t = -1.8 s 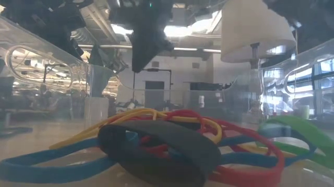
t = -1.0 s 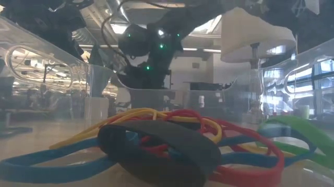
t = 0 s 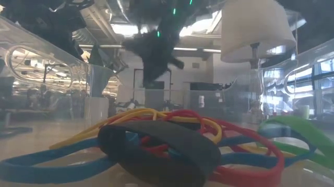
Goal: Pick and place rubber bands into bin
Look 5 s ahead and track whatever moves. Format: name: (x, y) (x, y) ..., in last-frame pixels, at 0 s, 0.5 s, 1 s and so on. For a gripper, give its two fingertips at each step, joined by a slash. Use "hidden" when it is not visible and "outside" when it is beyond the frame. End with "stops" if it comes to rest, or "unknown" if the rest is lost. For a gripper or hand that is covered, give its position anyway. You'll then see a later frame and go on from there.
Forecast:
wide green rubber band: (149, 85) (167, 84) (184, 83) (189, 76) (199, 89) (206, 127) (201, 143) stops
robot's left gripper: (84, 64)/(84, 64) (84, 64)/(84, 64) (84, 64)/(84, 64) (84, 64)/(84, 64) (84, 64)/(84, 64) (84, 64)/(84, 64) (97, 53)/(97, 53) (128, 52)/(128, 52) (159, 73)/(161, 72) (160, 100)/(168, 100) (152, 114)/(162, 114)
robot's right gripper: (143, 80)/(143, 80) (149, 25)/(149, 25) (188, 33)/(188, 33) (185, 64)/(189, 67) (172, 53)/(199, 72) (179, 61)/(192, 73) (219, 20)/(219, 21) (269, 47)/(269, 47) (283, 67)/(283, 68) (277, 68)/(277, 69) (260, 70)/(260, 71)

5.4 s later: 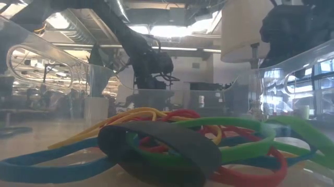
teal rubber band: hidden hidden hidden (150, 80) (151, 61) (113, 44) (97, 67) (102, 106) stops
robot's left gripper: (148, 123)/(158, 123) (150, 123)/(150, 123) (149, 100)/(149, 100) (155, 64)/(155, 64) (153, 13)/(153, 13) outside (128, 4)/(128, 4) (124, 106)/(123, 106) (134, 79)/(127, 67) (103, 13)/(102, 8) outside
robot's right gripper: (257, 71)/(257, 71) (256, 70)/(256, 71) (258, 73)/(258, 74) (257, 73)/(257, 74) (260, 74)/(260, 74) (262, 74)/(262, 75) (266, 84)/(266, 84) (267, 92)/(267, 92) stops

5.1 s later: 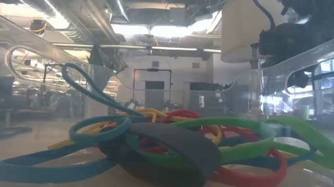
yellow rubber band: hidden hidden hidden hidden hidden hidden (225, 47) (246, 133) (246, 140) stops
robot's left gripper: outside outside outside outside outside outside outside (199, 77)/(207, 69) (203, 22)/(213, 6) (207, 13)/(207, 13) (155, 46)/(155, 46)
robot's right gripper: (264, 90)/(264, 90) (260, 86)/(260, 86) (255, 81)/(255, 81) (250, 75)/(250, 75) (255, 75)/(255, 76) (274, 76)/(274, 76) (317, 75)/(316, 75) outside outside (320, 53)/(320, 54) (253, 77)/(253, 77)

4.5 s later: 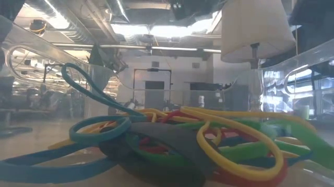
red rubber band: hidden hidden hidden hidden hidden hidden hidden hidden (215, 5) (256, 63) (257, 124)
robot's left gripper: (207, 13)/(207, 13) (155, 46)/(155, 46) (112, 45)/(112, 45) (114, 43)/(114, 43) (119, 45)/(119, 45) (117, 44)/(117, 44) (117, 45)/(117, 45) (106, 56)/(106, 55) (103, 59)/(103, 59) (92, 34)/(92, 34) (87, 32)/(87, 32)
robot's right gripper: (320, 53)/(320, 54) (253, 77)/(253, 77) (232, 117)/(236, 118) (246, 117)/(246, 117) (232, 93)/(232, 94) (235, 136)/(233, 134) (247, 109)/(247, 109) (239, 43)/(239, 43) outside (214, 27)/(214, 27) (240, 84)/(246, 85)

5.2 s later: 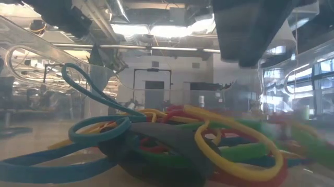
thin green rubber band: hidden hidden hidden hidden hidden hidden hidden hidden hidden (192, 21) (184, 51)
robot's left gripper: (87, 33)/(86, 33) (86, 34)/(86, 34) (86, 34)/(86, 34) (86, 34)/(85, 34) (92, 25)/(92, 25) stops
robot's right gripper: (234, 60)/(249, 65) (210, 16)/(231, 29) (228, 33)/(228, 33) (265, 67)/(265, 67) (291, 101)/(296, 102) (284, 123)/(289, 122) (289, 125)/(289, 125) (290, 95)/(290, 95) (255, 40)/(255, 40) (188, 12)/(188, 12) (166, 85)/(166, 85)

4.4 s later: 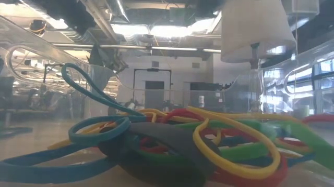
thin green rubber band: (193, 15) (185, 45) (177, 75) (170, 105) stops
robot's left gripper: (94, 25)/(94, 24) (93, 24)/(93, 24) (88, 29)/(88, 29) (89, 29)/(88, 29) (93, 30)/(91, 28) (123, 41)/(118, 34) (147, 84)/(144, 82) (154, 117)/(153, 120) (144, 126)/(141, 129) (142, 130)/(142, 130) (168, 68)/(168, 68)
robot's right gripper: (202, 11)/(202, 11) (164, 69)/(164, 69) (172, 99)/(174, 99) (173, 95)/(189, 99) (192, 24)/(195, 25) (242, 29)/(242, 29) (286, 59)/(286, 59) (296, 69)/(295, 69) (295, 69)/(294, 69) (292, 69)/(292, 70) (323, 69)/(323, 69)

